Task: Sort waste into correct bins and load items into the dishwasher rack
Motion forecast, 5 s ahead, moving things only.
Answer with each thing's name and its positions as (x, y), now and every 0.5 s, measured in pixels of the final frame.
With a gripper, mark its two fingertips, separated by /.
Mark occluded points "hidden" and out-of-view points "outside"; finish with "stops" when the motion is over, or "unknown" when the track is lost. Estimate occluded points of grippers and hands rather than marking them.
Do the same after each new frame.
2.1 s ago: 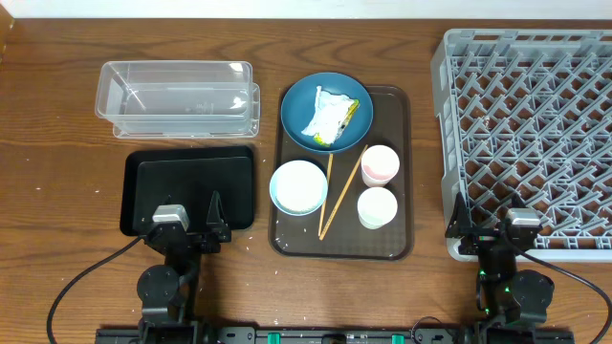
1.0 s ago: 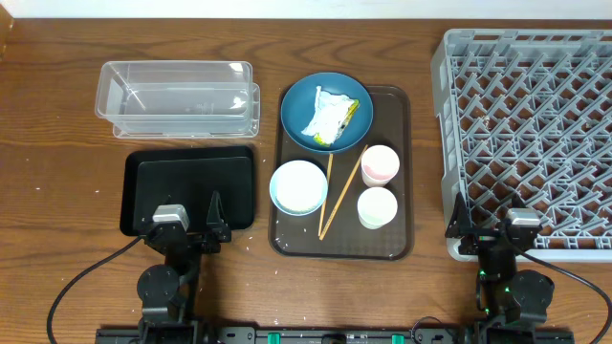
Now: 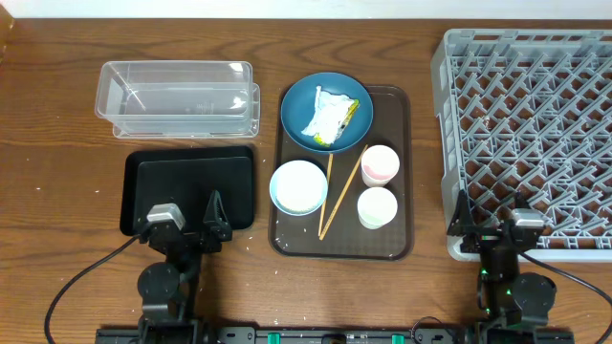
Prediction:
crumpled white napkin: (326, 114) (326, 114) (326, 114) (326, 114) (327, 113) (326, 105) (296, 74) (219, 54) hidden (204, 101) (204, 101)
robot's left gripper: (173, 201)/(215, 194) (180, 186)/(224, 176) (185, 195)/(229, 183) (213, 102)/(257, 99) (294, 99)/(331, 107) (325, 122)/(330, 124) (276, 75)/(278, 75) (198, 82)/(226, 79) (266, 80)/(305, 86) (316, 117)/(350, 128) (331, 126)/(338, 128)
robot's right gripper: (464, 190)/(517, 193) (480, 154)/(538, 160) (474, 142)/(528, 149) (469, 140)/(523, 146) stops

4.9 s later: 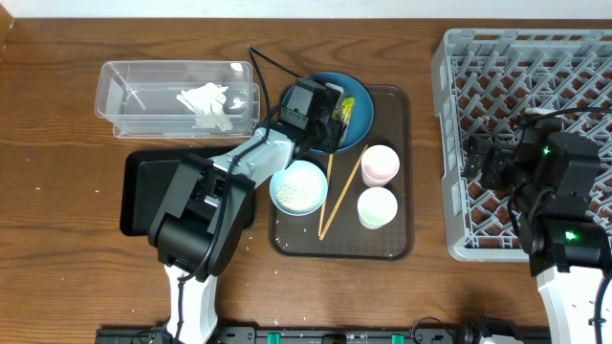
yellow-green snack wrapper: (340, 119) (331, 108) (230, 71) (212, 94) (208, 98) stops
light blue bowl: (298, 187) (298, 187) (298, 187) (298, 187) (298, 187) (298, 187) (298, 187) (272, 175) (234, 172) (214, 170) (202, 168)
white rice: (298, 188) (298, 188) (298, 188) (298, 188) (298, 188) (298, 188) (298, 188) (272, 178) (230, 177) (200, 192) (191, 201)
robot's left gripper: (327, 124)/(343, 130) (323, 116)/(324, 116) (223, 92)/(224, 92) (184, 108)/(214, 104) (266, 143)/(299, 146) (319, 190)/(343, 198) (327, 196)/(328, 197) (310, 179)/(311, 179) (244, 160)/(245, 160) (213, 160)/(213, 160) (192, 156)/(192, 155)

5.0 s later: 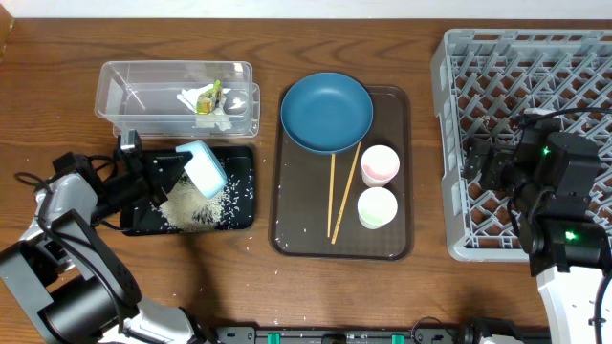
light blue bowl: (202, 168) (199, 164) (238, 170) (277, 176) (298, 185) (303, 182) stops
pale green cup: (377, 207) (377, 207) (377, 207) (377, 207) (377, 207) (377, 207) (377, 207) (365, 193) (362, 144) (375, 130) (395, 142)
robot's left gripper: (192, 156)/(192, 155) (190, 153)/(190, 153) (198, 149)/(198, 149) (287, 170)/(288, 170) (318, 187)/(325, 188) (323, 168)/(340, 173) (353, 197)/(370, 205) (356, 211)/(357, 211) (337, 117)/(338, 117) (364, 133)/(364, 133) (385, 146)/(386, 145)
robot's right gripper: (468, 140)/(522, 146) (468, 140)/(522, 146) (468, 141)/(522, 147) (468, 141)/(522, 147) (468, 141)/(522, 147) (468, 141)/(521, 147) (468, 141)/(522, 146) (468, 141)/(521, 147) (433, 133)/(477, 124) (400, 161)/(409, 122) (401, 161)/(406, 127)

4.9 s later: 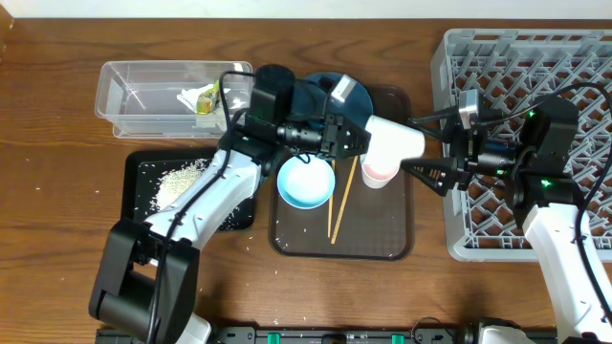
pale green cup: (394, 142) (398, 141) (459, 127) (519, 113) (568, 102) hidden hidden (607, 204) (607, 204) hidden hidden
robot's left gripper: (383, 144)/(383, 144) (387, 143)/(387, 143) (382, 145)/(387, 144) (300, 149)/(312, 144) (269, 134)/(283, 131) (268, 135)/(283, 132) (267, 133)/(285, 129) (275, 131)/(294, 129) (306, 127)/(328, 129) (352, 156)/(372, 161) (359, 169)/(360, 170)
robot's right gripper: (401, 163)/(407, 125) (402, 158)/(405, 133) (401, 153)/(407, 133) (449, 130)/(473, 128) (606, 111)/outside outside outside outside (573, 121)/(608, 150) (490, 108)/(530, 121) (489, 109)/(530, 122)

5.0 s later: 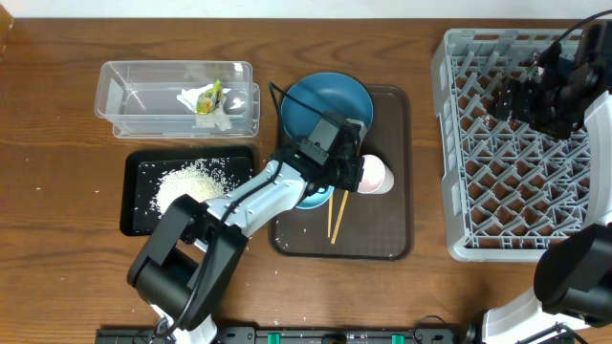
pink cup: (372, 175) (351, 109) (355, 113) (356, 114) (357, 117) (413, 104) (568, 89) (610, 140) (602, 150) stops
robot's left gripper: (359, 169)/(360, 170) (337, 104)/(338, 104) (344, 113)/(344, 113) (345, 115)/(345, 114) (344, 115)/(345, 114) (313, 145)/(330, 137) (251, 135)/(277, 131) (246, 137)/(273, 132) (246, 137)/(273, 132) (229, 163)/(258, 156) (226, 163)/(256, 157)
robot's right gripper: (489, 109)/(530, 122) (441, 116)/(471, 109) (370, 141)/(380, 107) (365, 142)/(367, 107) (365, 130)/(365, 116) (401, 123)/(412, 113) (575, 98)/(601, 104) outside (593, 127)/outside (502, 63)/(535, 73) (388, 86)/(416, 84)

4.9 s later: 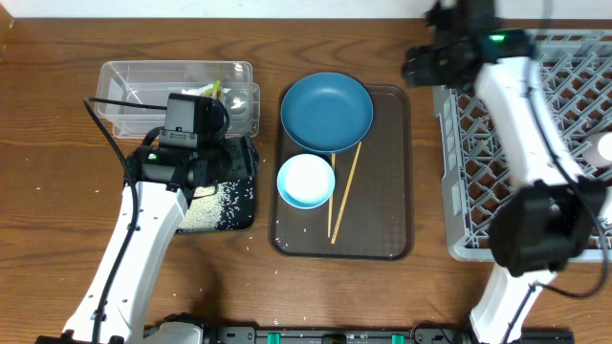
robot's right gripper: (399, 76)/(429, 74) (376, 108)/(394, 108) (373, 98)/(396, 98) (354, 111)/(371, 110) (373, 112)/(373, 112) (473, 38)/(473, 38) outside outside outside outside outside

